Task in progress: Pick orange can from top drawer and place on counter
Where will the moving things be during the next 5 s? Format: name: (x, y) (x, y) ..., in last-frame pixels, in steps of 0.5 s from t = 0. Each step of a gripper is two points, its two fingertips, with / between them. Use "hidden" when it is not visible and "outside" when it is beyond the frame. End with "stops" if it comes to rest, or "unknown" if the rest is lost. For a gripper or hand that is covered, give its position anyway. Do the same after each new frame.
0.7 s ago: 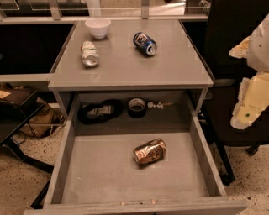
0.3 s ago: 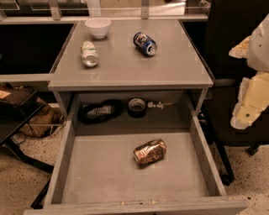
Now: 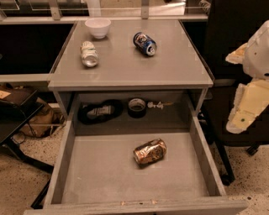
orange can: (150, 152) (150, 152) (150, 152) (150, 152) (150, 152) (150, 152) (150, 152) (150, 152) (150, 152) (150, 151) (150, 143)
robot gripper: (227, 59)/(232, 130) (198, 87)/(207, 150) (176, 108)/(192, 162) (173, 108)/(188, 160) (161, 110)/(173, 160) (148, 114)/(156, 161) (142, 119)/(149, 165) (140, 124)/(148, 168) (140, 132)/(146, 166) (141, 139)/(144, 162) (139, 131)/(143, 153)

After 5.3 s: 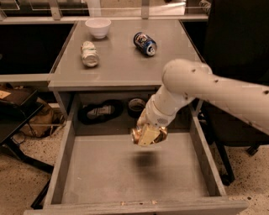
orange can: (149, 134) (146, 106) (141, 89) (129, 66) (128, 60) (133, 63) (134, 63) (134, 62) (134, 61) (133, 58) (133, 55)
robot gripper: (138, 123)/(142, 145) (133, 95)/(138, 118) (129, 77)/(134, 100) (117, 55)/(122, 77) (118, 50)/(121, 71) (125, 52)/(125, 72) (127, 52)/(127, 72) (127, 52)/(127, 71) (127, 51)/(127, 70) (129, 46)/(129, 73) (131, 40)/(131, 77)

